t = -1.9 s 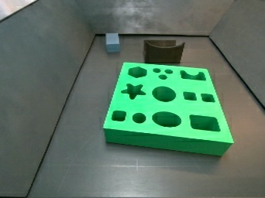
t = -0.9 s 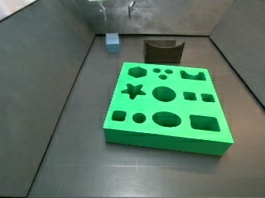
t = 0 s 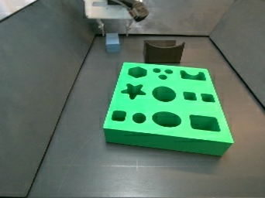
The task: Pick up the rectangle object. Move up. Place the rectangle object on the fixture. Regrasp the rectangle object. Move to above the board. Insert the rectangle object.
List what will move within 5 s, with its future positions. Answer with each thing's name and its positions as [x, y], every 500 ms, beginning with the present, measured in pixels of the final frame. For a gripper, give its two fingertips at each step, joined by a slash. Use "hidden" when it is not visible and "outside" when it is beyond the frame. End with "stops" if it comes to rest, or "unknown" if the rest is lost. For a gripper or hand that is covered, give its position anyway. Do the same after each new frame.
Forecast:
blue rectangular block: [113, 43] [108, 44] [106, 44] [106, 44] [106, 43] [106, 34] [106, 26] [105, 16] [104, 5] [111, 1] [124, 3]
gripper: [126, 35]/[106, 35] [115, 40]/[95, 40] [110, 40]/[101, 40] [110, 39]/[101, 39] [110, 39]/[101, 39] [111, 29]/[101, 30] [111, 22]/[101, 22] [110, 13]/[100, 13] [109, 0]/[99, 0] outside outside

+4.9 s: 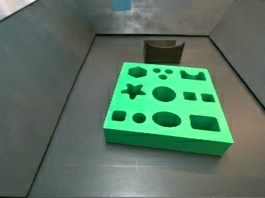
blue rectangular block: [121, 2] [134, 4] [143, 3] [152, 2] [159, 1] [166, 1] [168, 11] [168, 29] [166, 38] [164, 40] [164, 40]
gripper: outside outside outside [156, 1]/[144, 2] [163, 2]/[150, 2] [170, 2]/[158, 2] [169, 20]/[158, 20] [168, 39]/[157, 39] [167, 53]/[157, 53] [176, 48]/[153, 48] [179, 32]/[154, 32]

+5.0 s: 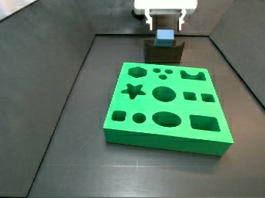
gripper: [179, 32]/[154, 32] [185, 16]/[157, 15] [191, 2]/outside [189, 2]/outside [188, 1]/outside outside outside outside [179, 19]/[152, 19] [176, 37]/[151, 37] [175, 41]/[151, 42]

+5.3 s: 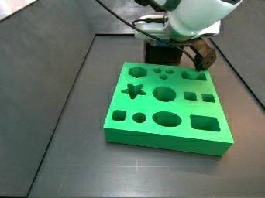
blue rectangular block: [164, 40] [170, 31] [180, 12] hidden hidden hidden hidden hidden [149, 6] [174, 23] [184, 43]
gripper: [175, 41]/[151, 42] [176, 30]/[164, 30] [187, 6]/[174, 6] outside outside outside outside outside outside [187, 14]/[159, 13] [195, 38]/[169, 38]

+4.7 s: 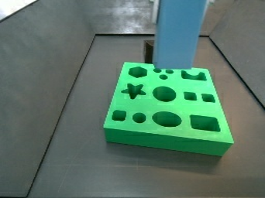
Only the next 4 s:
blue rectangular block: [178, 28] [188, 52] [194, 73] [201, 93] [209, 103] [214, 106] [215, 104] [213, 106] [208, 107]
gripper: [190, 22]/[163, 22] [197, 49]/[172, 49] [201, 77]/[177, 77] [210, 87]/[186, 87] [221, 100]/[198, 101] [221, 97]/[200, 98] [224, 96]/[202, 96] [220, 99]/[199, 98] [214, 105]/[193, 104]

